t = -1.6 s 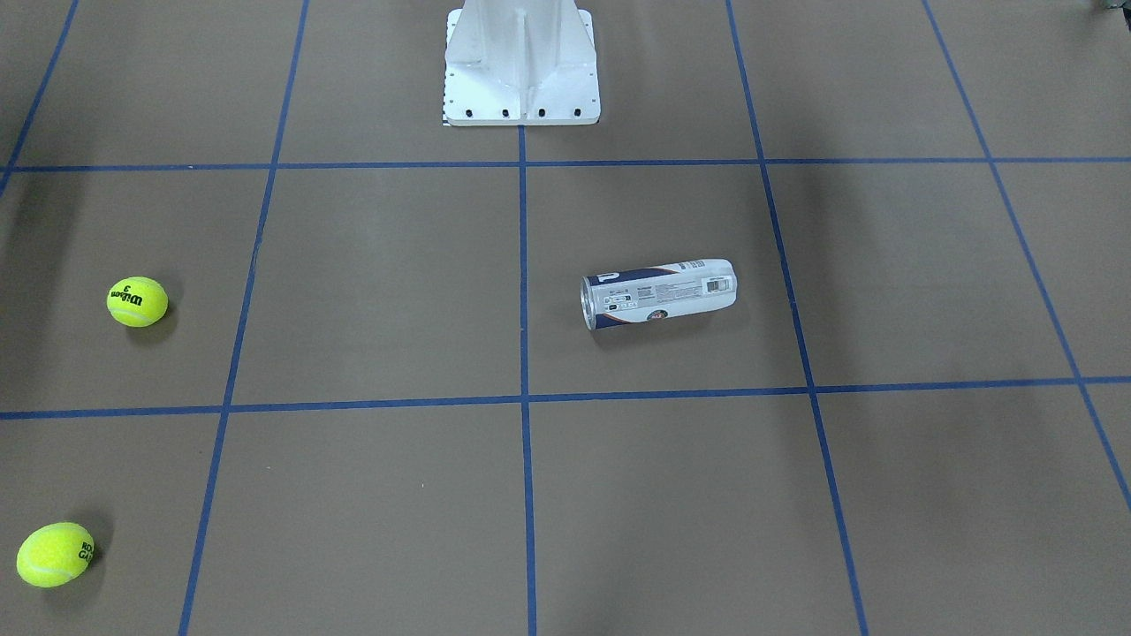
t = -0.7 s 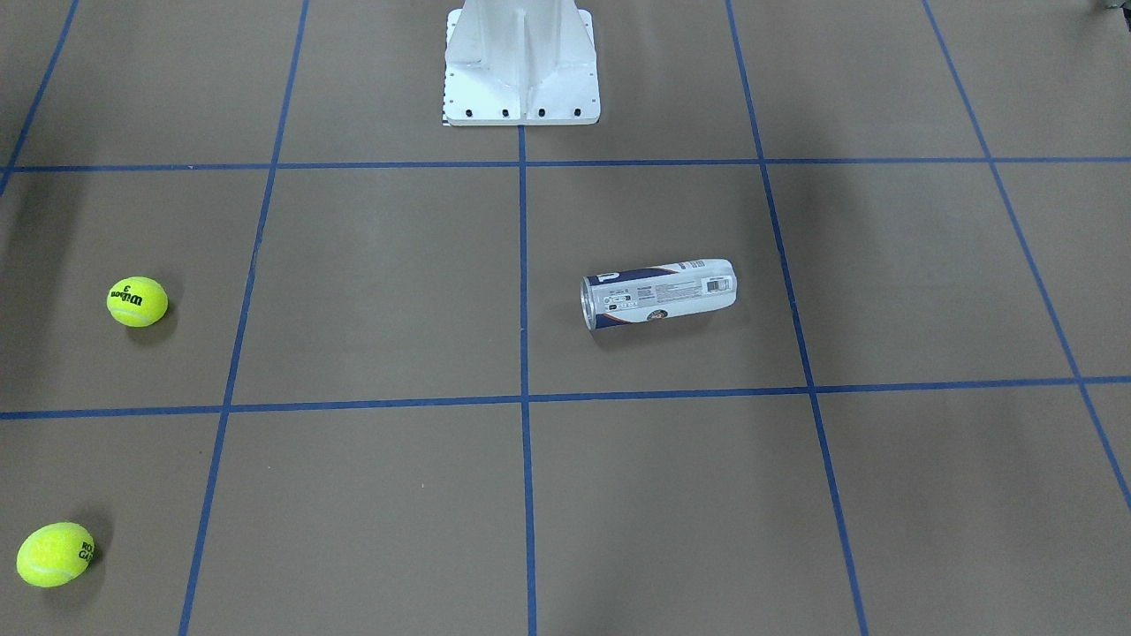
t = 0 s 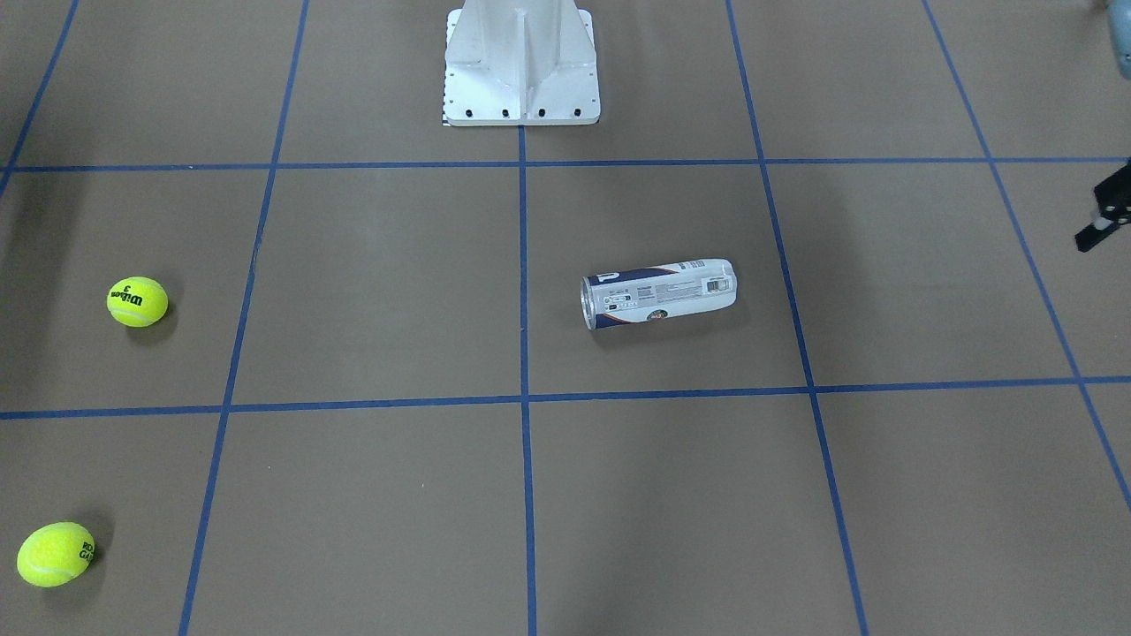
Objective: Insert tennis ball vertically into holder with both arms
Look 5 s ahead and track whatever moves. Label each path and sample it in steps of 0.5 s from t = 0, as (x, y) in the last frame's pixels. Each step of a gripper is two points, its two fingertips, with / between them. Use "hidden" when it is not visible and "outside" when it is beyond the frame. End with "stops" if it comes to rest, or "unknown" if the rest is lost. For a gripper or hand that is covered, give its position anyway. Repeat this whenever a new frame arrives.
robot's left gripper: outside/(1084, 247) (912, 294)/(841, 246) (726, 284)/(670, 236) (608, 277)/(575, 235) (588, 288)/(565, 247) (602, 297)/(586, 254) (612, 308)/(597, 266) (610, 310)/(596, 268) (604, 308)/(591, 265) (593, 317)/(581, 274) (595, 318)/(583, 276)

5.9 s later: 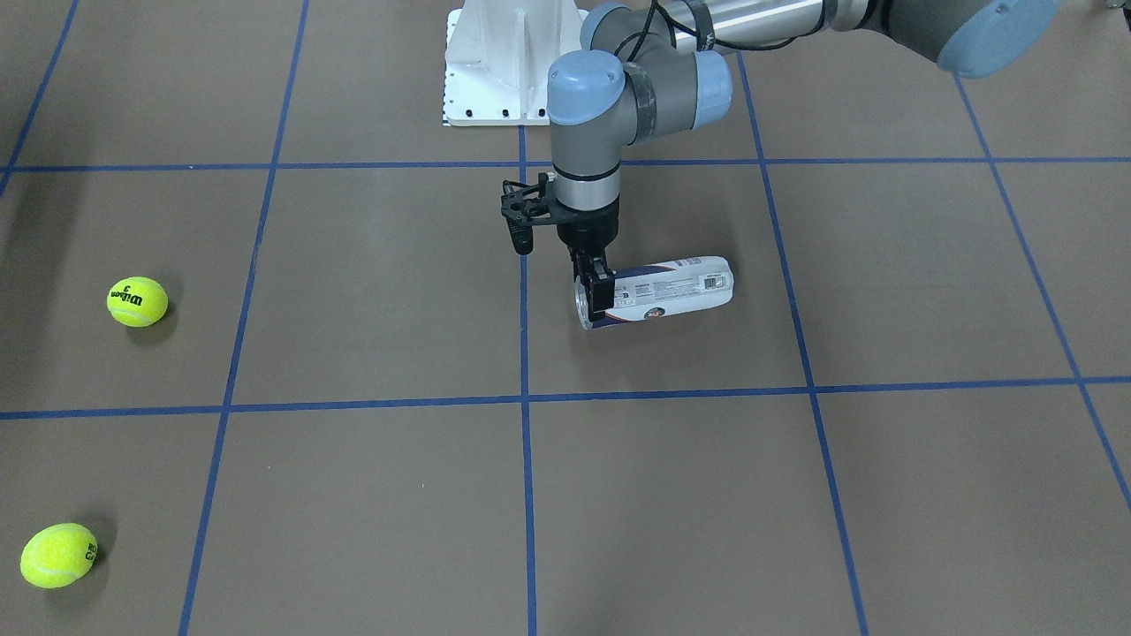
white and navy tennis ball can: (654, 291) (578, 270) (511, 254) (558, 292) (567, 309) (561, 314) (558, 314) (560, 314) (569, 311) stops
robot's left gripper: (595, 315)/(583, 281) (567, 292)/(535, 265) (527, 251)/(467, 217) (600, 268)/(532, 235) (614, 304)/(553, 276) (590, 304)/(534, 277) (588, 305)/(532, 280) (587, 307)/(531, 281) (588, 313)/(533, 288) (600, 313)/(529, 284) (588, 290)/(515, 256)

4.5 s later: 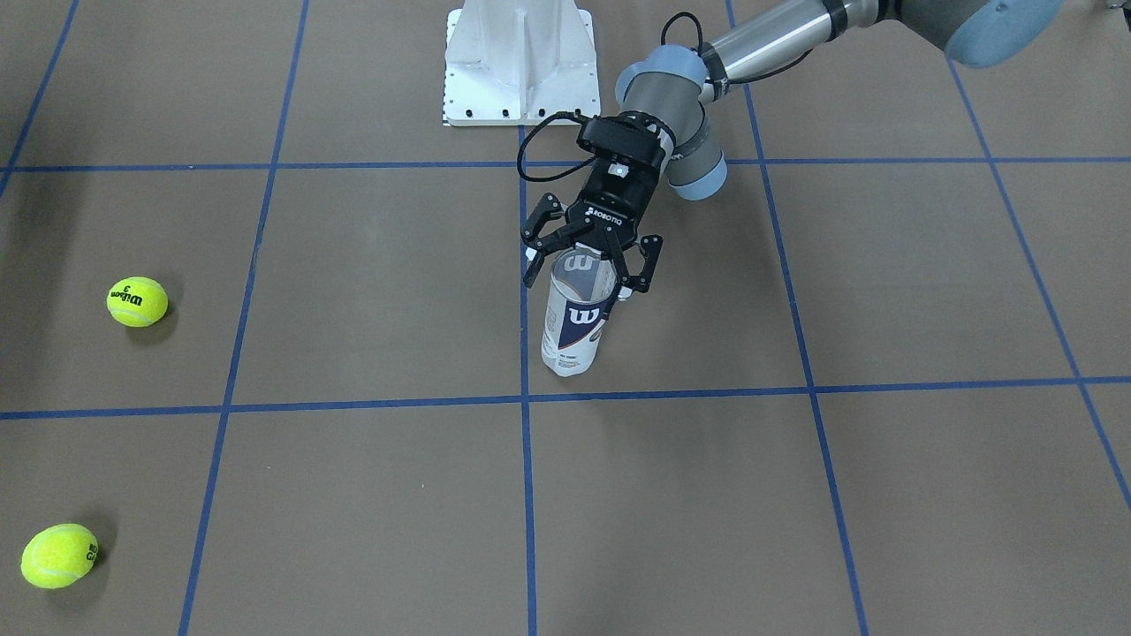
robot's left gripper: (600, 313)/(529, 283) (587, 287)/(514, 253) (610, 234)/(533, 193) (721, 241)/(649, 209) (724, 263)/(660, 237) (682, 282)/(621, 260) (662, 285)/(602, 263) stops
robot's right gripper: outside outside outside outside outside outside outside (51, 289)/outside (124, 300)/(56, 302) (140, 303)/(73, 304) (157, 299)/(92, 301)

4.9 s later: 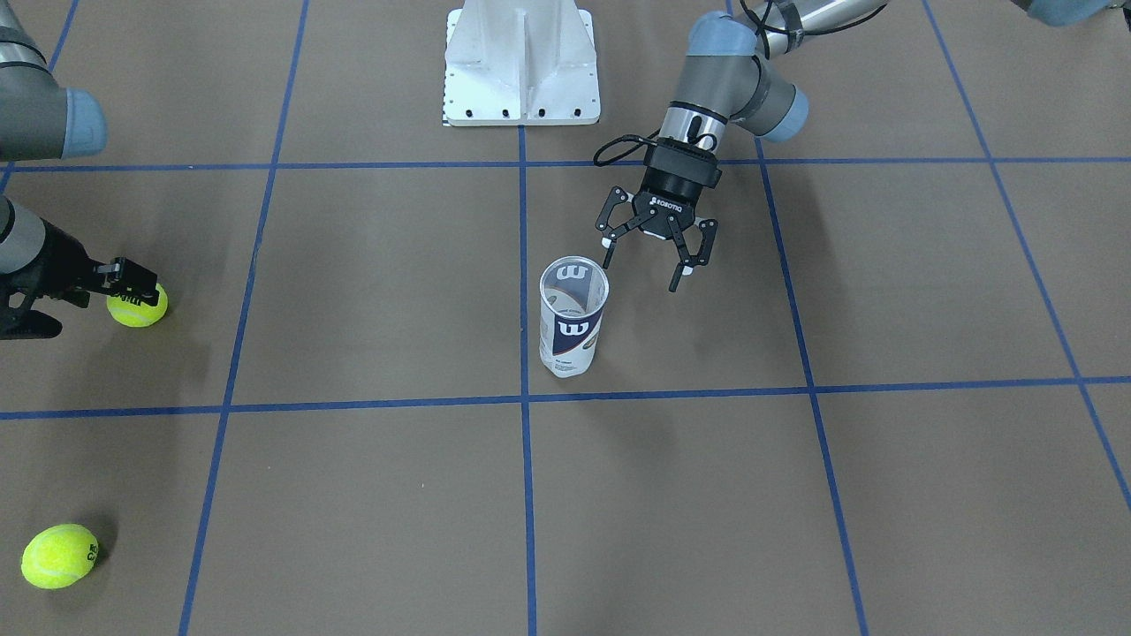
yellow tennis ball: (138, 302) (138, 302) (155, 305) (175, 309) (194, 312) (218, 314) (237, 313) (253, 311) (272, 305) (302, 294) (347, 281)
robot's left gripper: (667, 289)/(607, 268) (670, 290)/(610, 269) (667, 291)/(607, 270) (648, 290)/(589, 270) (623, 299)/(565, 280) (595, 297)/(537, 276) (601, 309)/(542, 289) (603, 320)/(543, 301) (591, 334)/(529, 316) (597, 344)/(535, 327) (602, 350)/(541, 334)
robot's right gripper: (155, 300)/(90, 301) (166, 297)/(104, 299) (163, 298)/(117, 301) (168, 293)/(121, 298) (220, 306)/(170, 311) (254, 309)/(202, 313) (278, 308)/(225, 312) (293, 306)/(240, 311) (300, 304)/(247, 310) (324, 297)/(270, 304) (385, 266)/(330, 277)

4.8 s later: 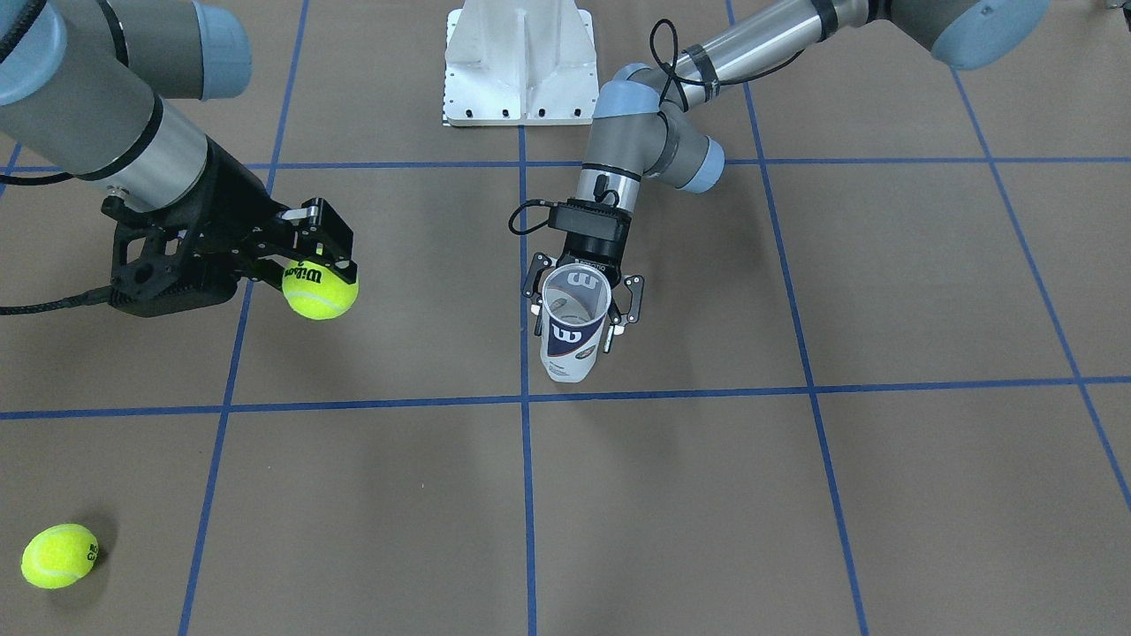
yellow tennis ball: (320, 286) (391, 273) (463, 259) (524, 265) (556, 275) (556, 283) (555, 291) hidden hidden hidden hidden
robot's left gripper: (602, 350)/(540, 333) (601, 351)/(541, 335) (586, 350)/(535, 336) stops
robot's right gripper: (356, 279)/(301, 289) (431, 254)/(374, 267) (499, 248)/(439, 263) (562, 264)/(502, 277) (595, 265)/(536, 275) (596, 268)/(538, 277) (595, 275)/(529, 284) (601, 271)/(518, 283) (492, 342)/(404, 353) (223, 436)/(124, 459) (57, 495)/outside

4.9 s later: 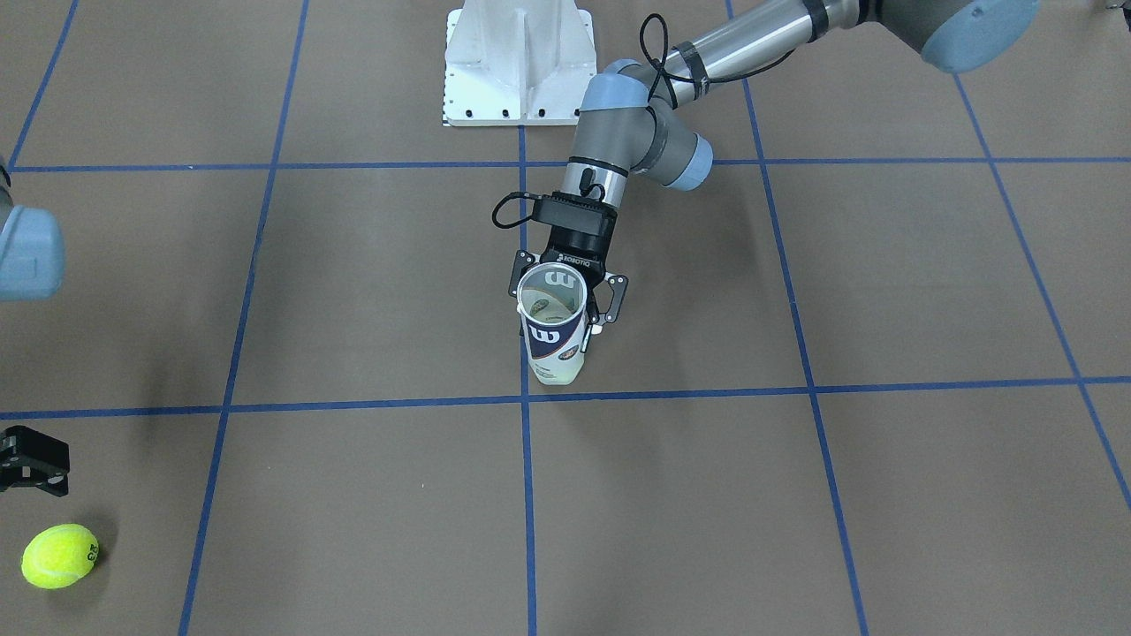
yellow tennis ball: (60, 555) (60, 555) (60, 555) (60, 555) (60, 555) (67, 567) (125, 553) (349, 447) (519, 354) (556, 300) (555, 288)
robot's right gripper: (64, 488)/outside (48, 527)/outside (79, 526)/outside (95, 527)/(6, 565) (98, 540)/(11, 577) (83, 556)/(19, 584) (128, 560)/(62, 587) (381, 455)/(315, 470) (566, 348)/(502, 361) (590, 291)/(528, 304) (588, 281)/(530, 293)

